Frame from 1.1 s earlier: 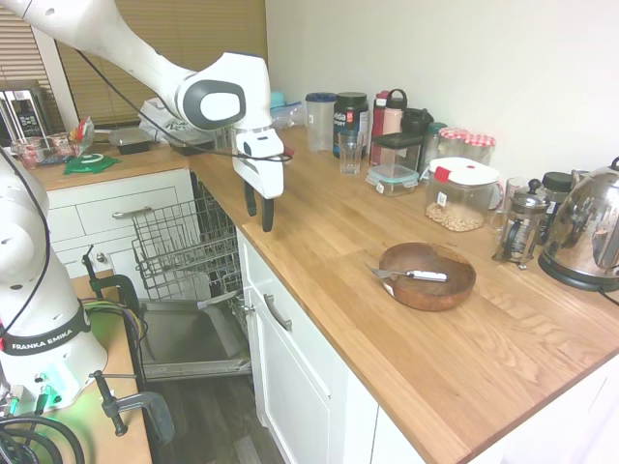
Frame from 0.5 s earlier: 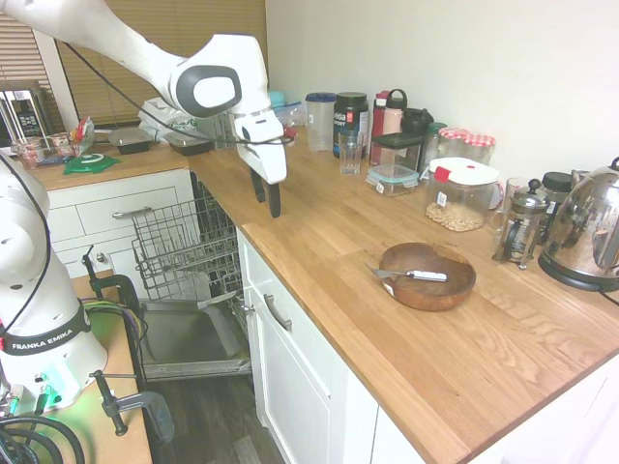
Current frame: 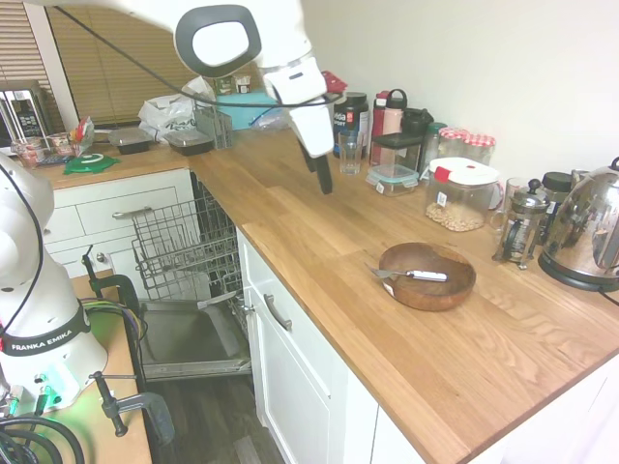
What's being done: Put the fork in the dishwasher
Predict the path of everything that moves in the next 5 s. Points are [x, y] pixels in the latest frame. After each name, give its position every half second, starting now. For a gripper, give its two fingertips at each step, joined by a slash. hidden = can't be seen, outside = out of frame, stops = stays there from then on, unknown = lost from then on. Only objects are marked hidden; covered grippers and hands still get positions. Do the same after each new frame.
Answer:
fork with white handle: [408, 275] [408, 275] [408, 275] [408, 275] [408, 273] [409, 272] [405, 250] [350, 193] [242, 182] [175, 207] [162, 218]
robot gripper: [312, 171]/[327, 193] [391, 207]/[409, 237] [404, 234]/[419, 261] [412, 260]/[425, 284] [419, 272]/[427, 288] [426, 277]/[430, 288] [425, 255]/[428, 265] [371, 195]/[375, 203] [258, 183]/[262, 189] [186, 208]/[189, 212] [172, 220]/[175, 224]

